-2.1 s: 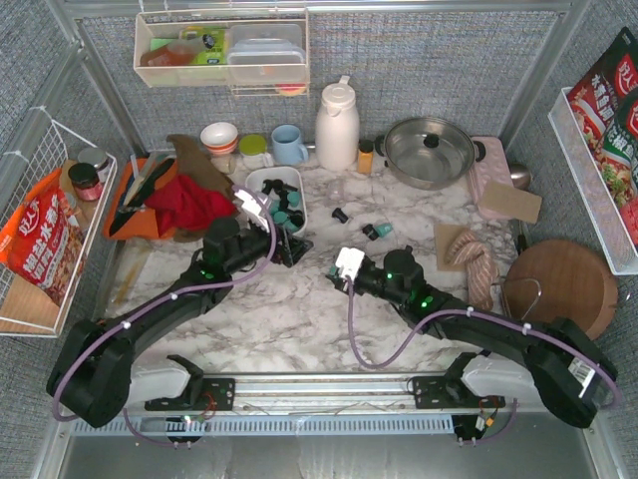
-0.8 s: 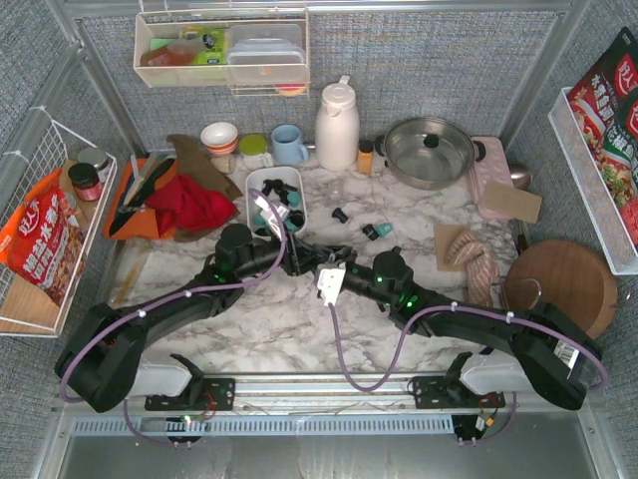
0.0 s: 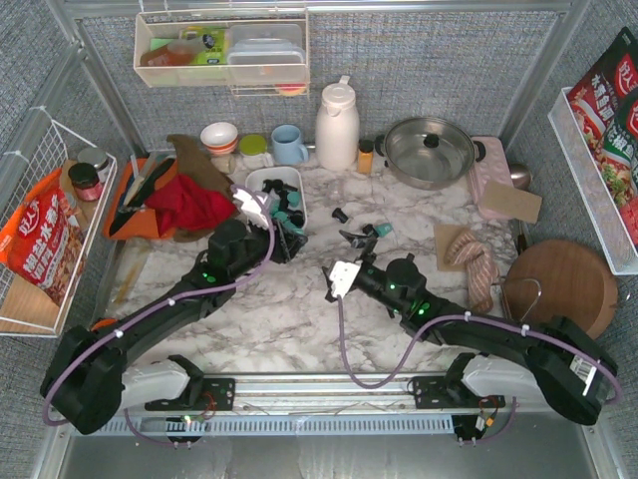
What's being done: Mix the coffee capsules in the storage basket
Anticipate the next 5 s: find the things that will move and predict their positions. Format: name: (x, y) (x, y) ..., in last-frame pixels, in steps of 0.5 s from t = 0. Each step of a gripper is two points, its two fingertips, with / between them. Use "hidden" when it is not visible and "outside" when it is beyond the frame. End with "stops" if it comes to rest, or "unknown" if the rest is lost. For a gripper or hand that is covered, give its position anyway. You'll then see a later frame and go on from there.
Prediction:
robot's left gripper: (298, 234)/(307, 236) (267, 200)/(278, 199) (266, 185)/(286, 183) (260, 191)/(288, 188) (265, 203)/(292, 200) (267, 206)/(294, 203) (273, 209)/(299, 206) (276, 211)/(301, 208) (277, 213)/(302, 211) (277, 214)/(302, 211) (291, 213)/(316, 214)
robot's right gripper: (323, 266)/(339, 232) (377, 232)/(411, 224) (369, 240)/(401, 234) (364, 240)/(388, 234) (377, 221)/(401, 221) (377, 223)/(394, 225) (373, 226)/(393, 228) (372, 224)/(394, 226) (376, 228)/(394, 229) (381, 231)/(396, 232) (364, 238)/(379, 233)

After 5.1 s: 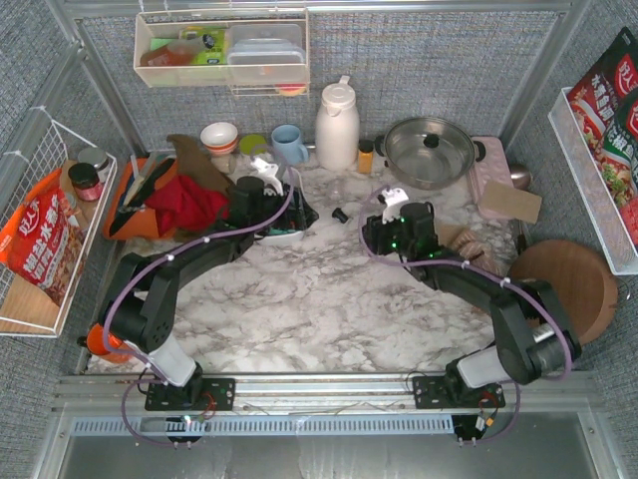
robot's left gripper: (293, 212)/(319, 214) (324, 219)/(343, 225) (340, 224)/(353, 232) (349, 229)/(356, 233) (344, 224)/(351, 227) (288, 203)/(297, 204) (273, 194)/(282, 194) (281, 206)/(305, 203) (264, 197)/(290, 194) (254, 210)/(277, 200) (281, 217)/(309, 225)
robot's right gripper: (361, 237)/(376, 231) (350, 241)/(362, 229) (340, 240)/(352, 224) (337, 239)/(348, 223) (337, 242)/(355, 219) (353, 219)/(377, 206) (360, 232)/(382, 226) (355, 236)/(372, 232) (356, 227)/(371, 223) stops

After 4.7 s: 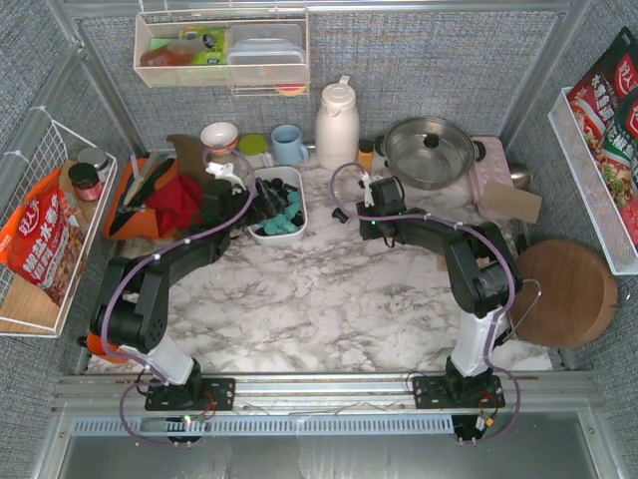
black coffee capsule: hidden (351, 236) (337, 243) (331, 245) (326, 245) (296, 223) hidden hidden hidden hidden hidden
robot's left gripper: (261, 209)/(285, 201) (292, 224)/(318, 243) (324, 229)/(342, 261) (333, 236)/(348, 264) (331, 238)/(341, 256) (290, 219)/(306, 230) (261, 195)/(277, 197) (258, 190)/(274, 191) (253, 210)/(268, 211) (248, 195)/(279, 197) (249, 207)/(279, 213)
robot's right gripper: (361, 231)/(370, 229) (352, 232)/(360, 230) (331, 249)/(337, 246) (326, 250)/(332, 247) (325, 252)/(334, 247) (342, 230)/(357, 223) (335, 221)/(348, 210) (337, 218)/(350, 209) (332, 215)/(344, 206) (337, 217)/(343, 212) (341, 213)/(347, 209)

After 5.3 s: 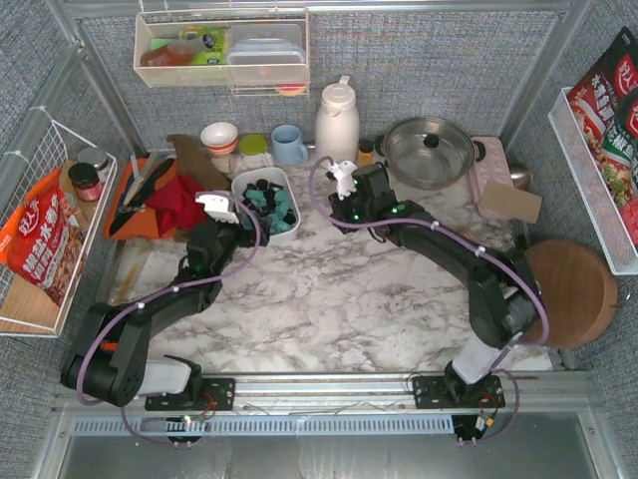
black coffee capsule: hidden (324, 231) (309, 244) (308, 244) (302, 243) (277, 218) hidden hidden hidden (269, 206) (269, 206)
robot's left gripper: (242, 215)/(272, 217) (277, 230)/(302, 255) (300, 234)/(319, 267) (310, 239)/(322, 260) (303, 235)/(315, 250) (273, 216)/(288, 225) (256, 207)/(272, 211) (265, 206)/(281, 208) (248, 199)/(280, 201) (211, 224)/(247, 225) (189, 248)/(226, 246)
robot's right gripper: (335, 220)/(341, 216) (323, 233)/(329, 230) (309, 247)/(315, 244) (308, 250)/(313, 246) (312, 250)/(327, 241) (363, 245)/(391, 234) (372, 251)/(407, 239) (375, 250)/(410, 238) (376, 253)/(410, 240) (407, 251)/(443, 246) (422, 256)/(456, 259)

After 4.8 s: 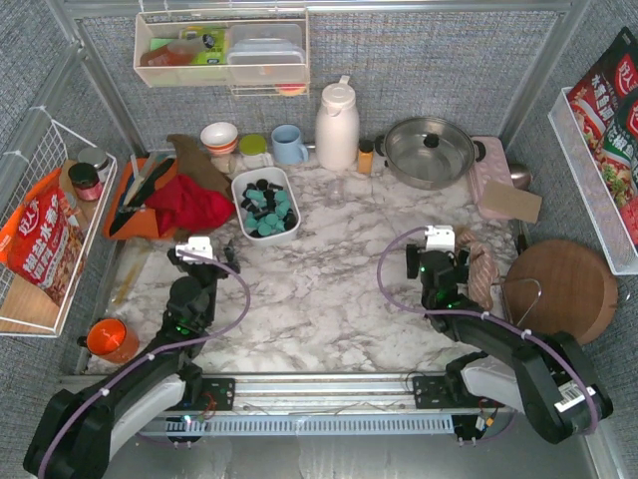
robot's left gripper: (195, 241)/(231, 239) (181, 258)/(218, 254) (174, 260)/(210, 252) (172, 253)/(207, 246) (162, 243)/(196, 233) (151, 248)/(182, 233) stops
robot's right gripper: (421, 257)/(455, 258) (420, 247)/(454, 251) (429, 245)/(463, 251) (430, 243)/(464, 250) (424, 241)/(458, 245) stops

